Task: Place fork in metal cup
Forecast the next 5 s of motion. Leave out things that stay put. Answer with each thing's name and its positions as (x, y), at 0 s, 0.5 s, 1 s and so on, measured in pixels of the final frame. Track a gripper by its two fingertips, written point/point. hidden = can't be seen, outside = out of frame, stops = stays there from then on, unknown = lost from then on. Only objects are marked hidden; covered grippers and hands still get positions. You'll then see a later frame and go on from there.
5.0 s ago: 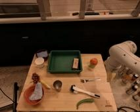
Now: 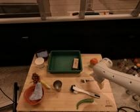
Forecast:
robot's right gripper: (101, 89)/(91, 76) (100, 89)/(90, 77) (99, 89)/(89, 77) (99, 89)/(89, 78) (99, 89)/(88, 78) (98, 89)/(88, 78) (98, 89)/(88, 78) (98, 89)/(87, 79) (97, 90)/(87, 79) (97, 89)/(88, 79) (94, 85)/(91, 82)

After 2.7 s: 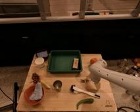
metal fork: (90, 80) (90, 80) (90, 80) (90, 80) (90, 80) (91, 81) (92, 81) (93, 82) (91, 82) (90, 81) (89, 81)
robot's right gripper: (98, 89)/(88, 78) (98, 89)/(88, 78) (97, 89)/(87, 79) (98, 90)/(88, 79) (96, 88)/(89, 81) (93, 84)/(92, 83) (93, 84)/(92, 83) (93, 83)/(92, 83) (92, 82)/(92, 81) (92, 81)/(91, 81) (91, 81)/(90, 80)

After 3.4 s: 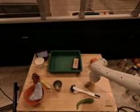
metal fork: (93, 82) (92, 82) (90, 81) (89, 81) (88, 81) (86, 81) (85, 80) (84, 80) stops
robot's right gripper: (93, 84)/(92, 83) (93, 82)/(92, 82) (92, 81)/(91, 81) (91, 81)/(90, 80) (91, 81)/(90, 80) (89, 78)/(88, 77) (90, 80)/(83, 73) (88, 78)/(80, 72) (84, 76)/(80, 73) (89, 78)/(79, 71) (89, 81)/(77, 72)

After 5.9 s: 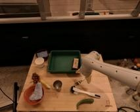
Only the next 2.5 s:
robot's right gripper: (88, 83)/(77, 74) (89, 83)/(77, 73) (88, 84)/(77, 75) (88, 85)/(77, 76) (86, 83)/(79, 78) (83, 81)/(82, 80)

